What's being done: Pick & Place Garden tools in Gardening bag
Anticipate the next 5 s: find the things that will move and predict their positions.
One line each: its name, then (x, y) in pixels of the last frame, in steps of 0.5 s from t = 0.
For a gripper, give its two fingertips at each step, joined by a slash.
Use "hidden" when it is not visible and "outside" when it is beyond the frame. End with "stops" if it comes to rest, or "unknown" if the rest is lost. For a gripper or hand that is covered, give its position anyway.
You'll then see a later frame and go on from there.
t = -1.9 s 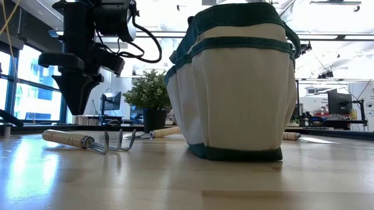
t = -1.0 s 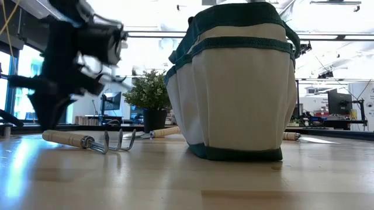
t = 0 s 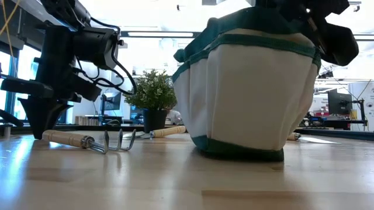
beige and green gardening bag: (245, 83) (250, 84) (251, 85) (244, 80) (241, 77) stops
robot's right gripper: (231, 87)/(234, 90) (238, 99)/(241, 102) (242, 115)/(253, 123) (228, 91)/(247, 107) (226, 32)/(245, 60) outside outside outside outside outside outside

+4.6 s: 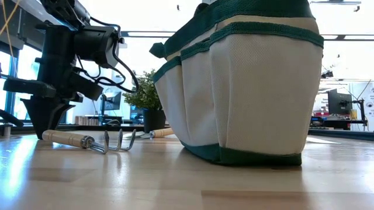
green-handled pruning shears: hidden hidden hidden hidden hidden hidden hidden hidden hidden (373, 41) (373, 12)

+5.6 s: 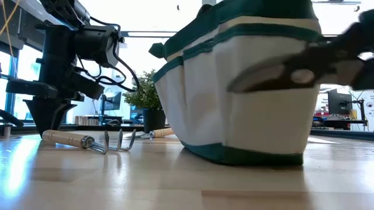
beige and green gardening bag: (240, 78) (249, 92) (251, 91) (249, 91) (250, 91) (250, 91) (250, 91) (250, 91) (246, 91) (249, 91) (251, 92)
green-handled pruning shears: (359, 58) (373, 111) hidden (373, 43) (373, 34) (373, 28) (373, 23) (373, 30) (365, 26) (369, 26) (371, 29)

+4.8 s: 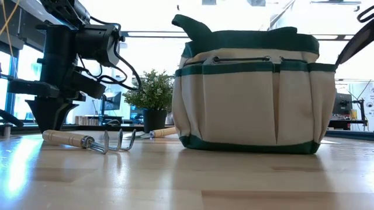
beige and green gardening bag: (252, 92) (248, 92) (244, 91) (240, 91) (228, 91) (212, 92) (193, 92) (188, 93) (209, 93) (231, 93) (236, 93)
green-handled pruning shears: (373, 28) (367, 31) (358, 32) (345, 32) (321, 32) (296, 34) (273, 34) (266, 37) (284, 36) (302, 34) (314, 41)
robot's left gripper: (54, 136)/(49, 138) (54, 136)/(49, 138) (55, 136)/(49, 138) (55, 136)/(50, 138) (62, 136)/(56, 138) (60, 136)/(55, 138) (64, 137)/(59, 138) (61, 141)/(55, 144) (63, 138)/(57, 142) stops
robot's right gripper: outside outside outside outside (333, 25)/(335, 26) (297, 20)/(300, 21) (269, 14)/(273, 14) (257, 22)/(261, 22) (246, 30)/(250, 30) (298, 19)/(302, 19) (341, 23)/(344, 24)

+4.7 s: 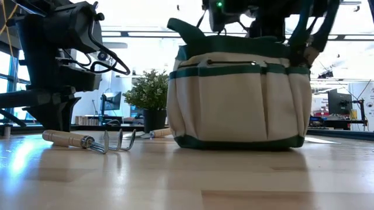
beige and green gardening bag: (239, 93) (235, 93) (230, 93) (216, 93) (214, 93) (224, 93) (261, 92) (306, 91) (283, 94) (268, 97) (259, 98)
green-handled pruning shears: (310, 34) (316, 45) (323, 57) (304, 63) (303, 64) (316, 61) hidden hidden (355, 29) (328, 37) (309, 43)
robot's right gripper: (311, 12)/(315, 12) (338, 39)/(341, 40) (343, 54)/(345, 55) (327, 61)/(328, 62) (331, 66)/(331, 67) (339, 63)/(340, 63) outside outside outside (330, 16)/(333, 17) (313, 30)/(318, 31)

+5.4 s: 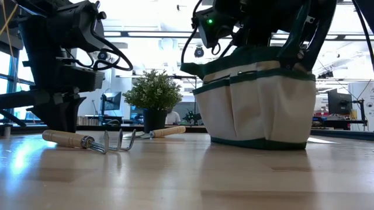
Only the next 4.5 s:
green-handled pruning shears: (303, 45) (300, 45) (298, 46) (298, 47) (298, 47) (298, 47) (297, 48) (298, 54) (300, 61) (302, 69)
robot's left gripper: (67, 139)/(60, 143) (68, 138)/(61, 142) (68, 143)/(61, 147) (67, 143)/(61, 147) (66, 143)/(59, 147) (69, 137)/(62, 140) (68, 133)/(61, 134) (59, 134)/(50, 134) (59, 134)/(51, 134) (62, 133)/(54, 134)
robot's right gripper: (304, 31)/(310, 33) (292, 39)/(303, 41) (282, 53)/(308, 55) (280, 54)/(297, 53) outside outside (293, 50)/(293, 50) (277, 60)/(277, 60) (263, 62)/(263, 62) (222, 19)/(222, 19)

